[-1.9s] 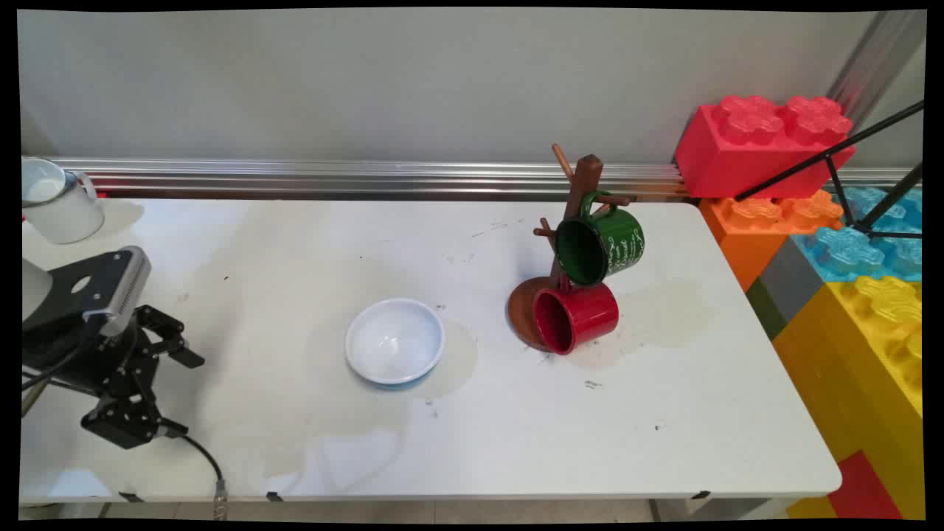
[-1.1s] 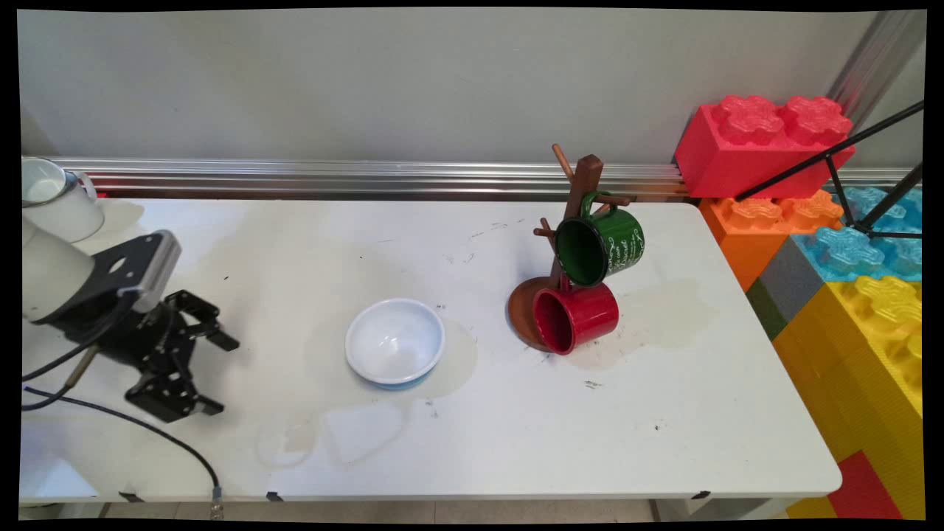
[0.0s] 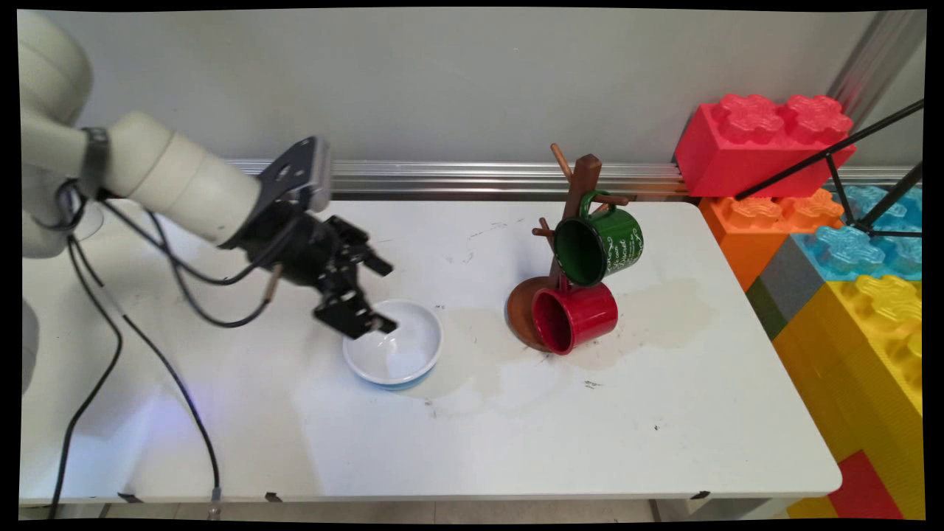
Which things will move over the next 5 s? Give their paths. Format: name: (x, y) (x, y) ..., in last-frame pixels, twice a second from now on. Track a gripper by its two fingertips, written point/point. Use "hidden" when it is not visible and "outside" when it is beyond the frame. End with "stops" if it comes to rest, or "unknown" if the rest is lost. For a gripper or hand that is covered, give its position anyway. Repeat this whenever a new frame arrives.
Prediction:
black two-finger gripper: (395, 327)/(391, 271) (458, 316)/(443, 263) (521, 305)/(494, 254) (570, 299)/(536, 254) (602, 295)/(568, 255) (620, 289)/(589, 255) (634, 285)/(601, 254) (646, 281)/(612, 252) (646, 274)/(618, 252) (634, 265)/(621, 256) (629, 263)/(622, 258)

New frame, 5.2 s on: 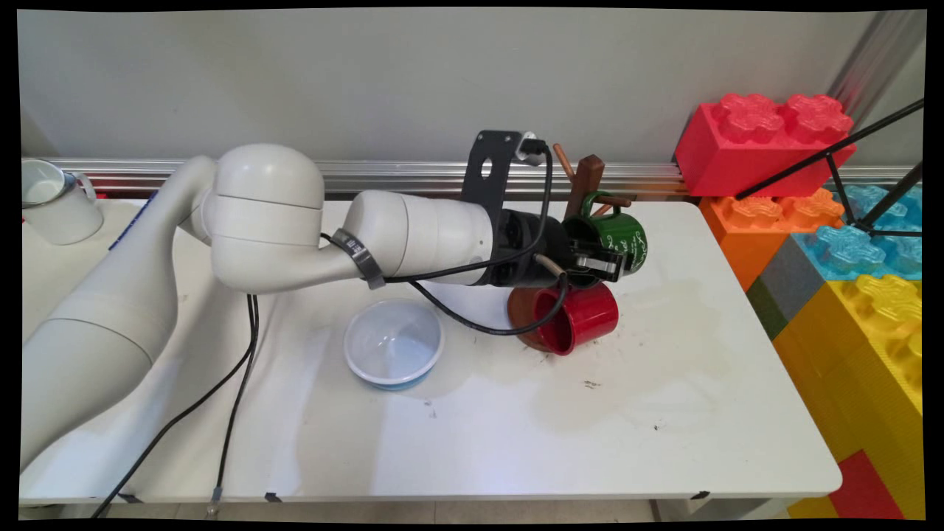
green mug with white lettering: (605, 245) (623, 243) (642, 241) (648, 258) (645, 287) (618, 317) (575, 338) (516, 330) (462, 286) (447, 266) (432, 245)
black two-finger gripper: (628, 264)/(621, 258) (649, 260)/(641, 254) (670, 257)/(662, 251) (676, 276)/(667, 269) (672, 311)/(663, 302) (640, 348)/(633, 338) (587, 369)/(583, 358) (520, 363)/(518, 352) (462, 317)/(463, 308) (445, 293)/(447, 286) (427, 270)/(430, 263)

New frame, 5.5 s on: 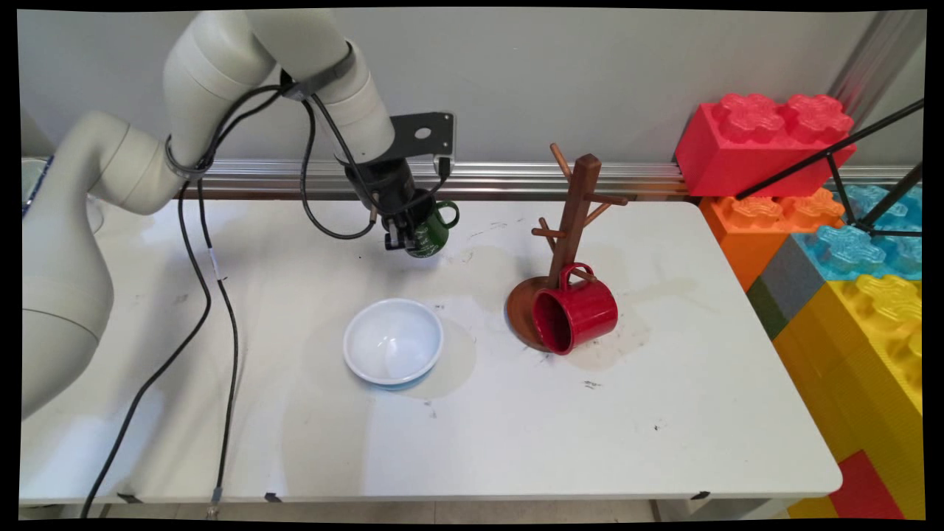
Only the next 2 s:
green mug with white lettering: (419, 226) (430, 243) (440, 259) (441, 270) (438, 274)
black two-finger gripper: (411, 248)/(415, 242) (424, 264)/(427, 258) (433, 279)/(436, 274) (437, 294)/(440, 278) (437, 304)/(441, 274)

